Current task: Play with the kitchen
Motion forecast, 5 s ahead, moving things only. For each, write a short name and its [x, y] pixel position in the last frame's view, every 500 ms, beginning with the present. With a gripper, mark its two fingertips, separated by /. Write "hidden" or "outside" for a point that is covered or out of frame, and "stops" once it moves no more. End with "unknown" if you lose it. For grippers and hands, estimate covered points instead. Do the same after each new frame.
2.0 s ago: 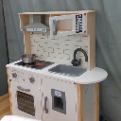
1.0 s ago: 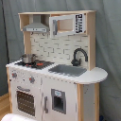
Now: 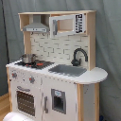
gripper: outside outside outside outside outside outside outside/[2, 39] outside/[6, 38] [8, 21]/[13, 35] [11, 24]/[13, 31] [18, 26]/[18, 26]

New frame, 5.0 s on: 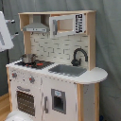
white toy microwave door: [68, 26] [68, 26] [68, 26] [68, 26] [68, 26] [68, 26] [68, 26] [67, 25] [66, 25] [66, 25] [65, 24]
gripper: [18, 26]/[18, 26] [31, 26]/[31, 26] [40, 27]/[40, 27] [45, 26]/[45, 26] [50, 23]/[50, 23] [56, 23]/[56, 23] [59, 25]/[59, 25] [60, 26]/[60, 26] [56, 25]/[56, 25] [53, 26]/[53, 26] [51, 25]/[51, 25]

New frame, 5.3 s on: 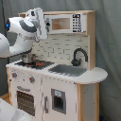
white toy microwave door: [65, 24] [65, 24] [66, 23] [67, 23] [68, 23] stops
gripper: [50, 24]/[50, 24] [49, 23]/[49, 23] [50, 22]/[50, 22] [52, 22]/[52, 22] [53, 21]/[53, 21] [56, 21]/[56, 21] [57, 20]/[57, 20] [51, 16]/[51, 16] [47, 10]/[50, 21] [43, 10]/[46, 21] [37, 9]/[41, 21]

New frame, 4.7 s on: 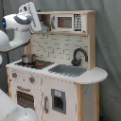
gripper: [41, 9]/[44, 21] [35, 10]/[39, 21] [28, 12]/[33, 23] [22, 17]/[28, 27] [15, 21]/[22, 31] [7, 30]/[15, 39] [2, 41]/[10, 48] outside/[6, 57] outside/[7, 68] [1, 72]/[9, 77] [3, 77]/[11, 81]

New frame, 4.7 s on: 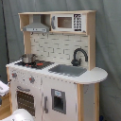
gripper: [1, 75]/[9, 80] [5, 77]/[13, 81] [8, 74]/[16, 78] [9, 75]/[17, 77] [9, 74]/[17, 76] [10, 73]/[18, 75] [15, 74]/[15, 74] stops

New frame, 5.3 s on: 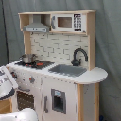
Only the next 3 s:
gripper: [15, 74]/[15, 74] [15, 74]/[15, 74] [15, 74]/[15, 74] [15, 74]/[15, 74] [13, 69]/[16, 79] [9, 69]/[13, 79] [7, 71]/[10, 81]

